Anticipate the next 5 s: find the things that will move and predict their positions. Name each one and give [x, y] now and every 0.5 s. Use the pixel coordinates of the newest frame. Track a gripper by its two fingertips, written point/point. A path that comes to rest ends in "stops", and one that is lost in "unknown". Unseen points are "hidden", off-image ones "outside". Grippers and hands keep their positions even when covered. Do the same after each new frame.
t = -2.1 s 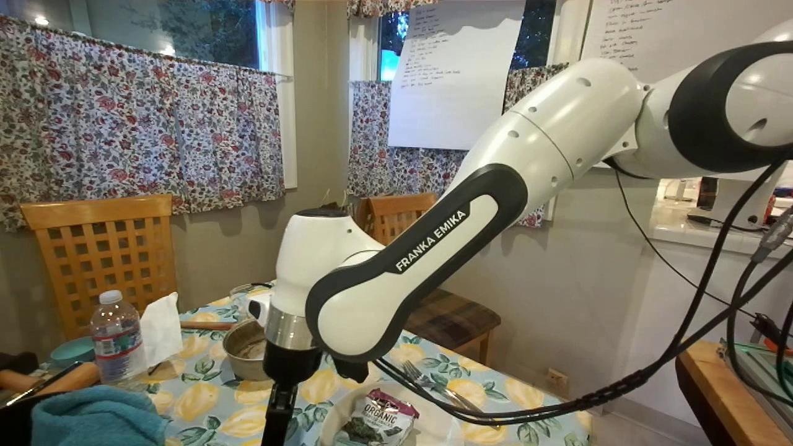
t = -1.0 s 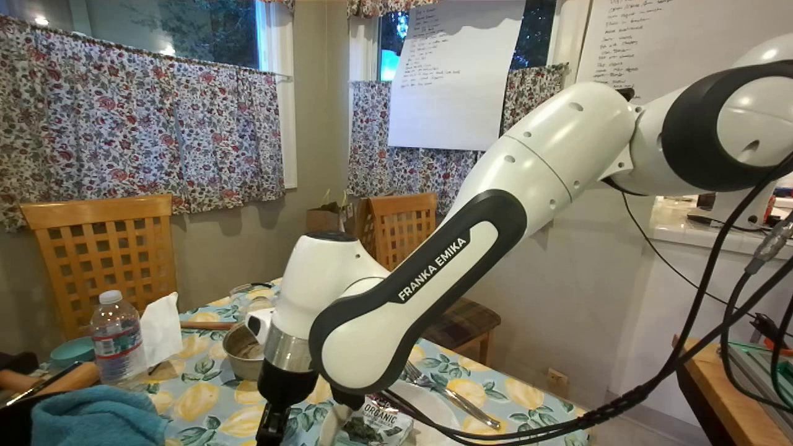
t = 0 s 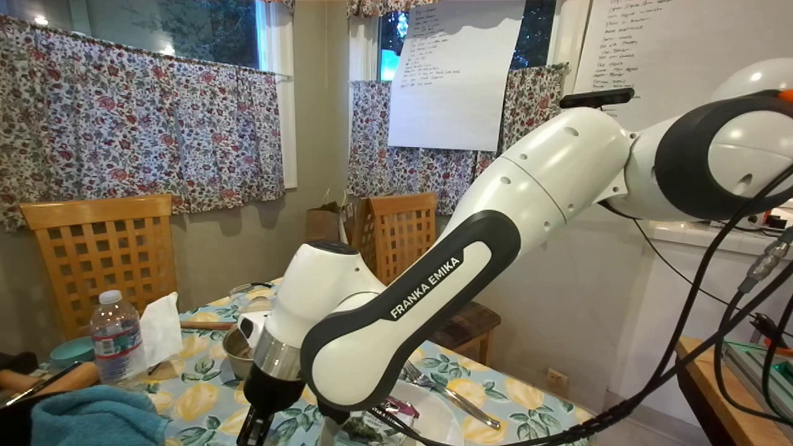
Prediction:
metal spoon with dark handle: hidden hidden hidden hidden hidden hidden hidden hidden [270, 445] [302, 436] [343, 419]
gripper: [248, 443]/outside [245, 441]/outside outside outside outside outside outside outside outside [296, 438]/[294, 441] [340, 419]/[338, 422]

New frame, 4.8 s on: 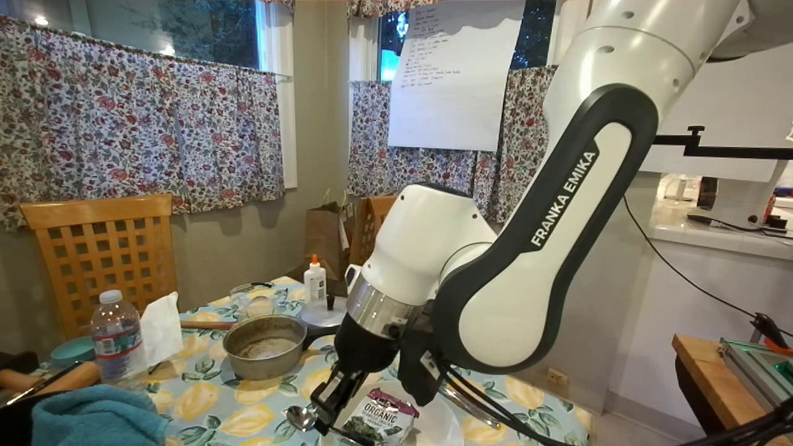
metal spoon with dark handle: [331, 429] [362, 405] [395, 396] [424, 397] [446, 392] [462, 382] [470, 375] [476, 379] [479, 382] [470, 385] [464, 390]
gripper: [322, 427]/[320, 430] [360, 404]/[358, 406] [391, 394]/[389, 396] [419, 396]/[417, 398] [442, 394]/[440, 396] [460, 380]/[458, 382] [463, 372]/[462, 374] [470, 373]/[469, 374] [475, 381]/[474, 382] [465, 384]/[464, 386] [459, 385]/[457, 386]

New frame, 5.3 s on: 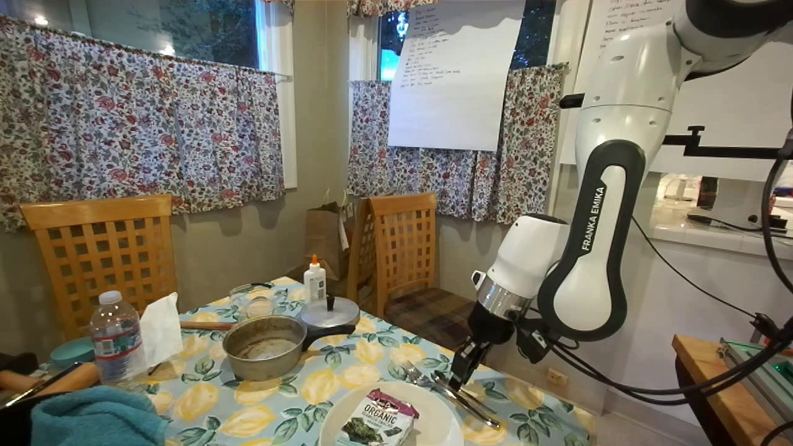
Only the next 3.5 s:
gripper: [460, 382]/[453, 388] [463, 374]/[446, 390] [463, 361]/[444, 381] [468, 354]/[451, 377] [474, 340]/[456, 364] [475, 324]/[456, 349] [473, 314]/[451, 340] [469, 304]/[445, 329]

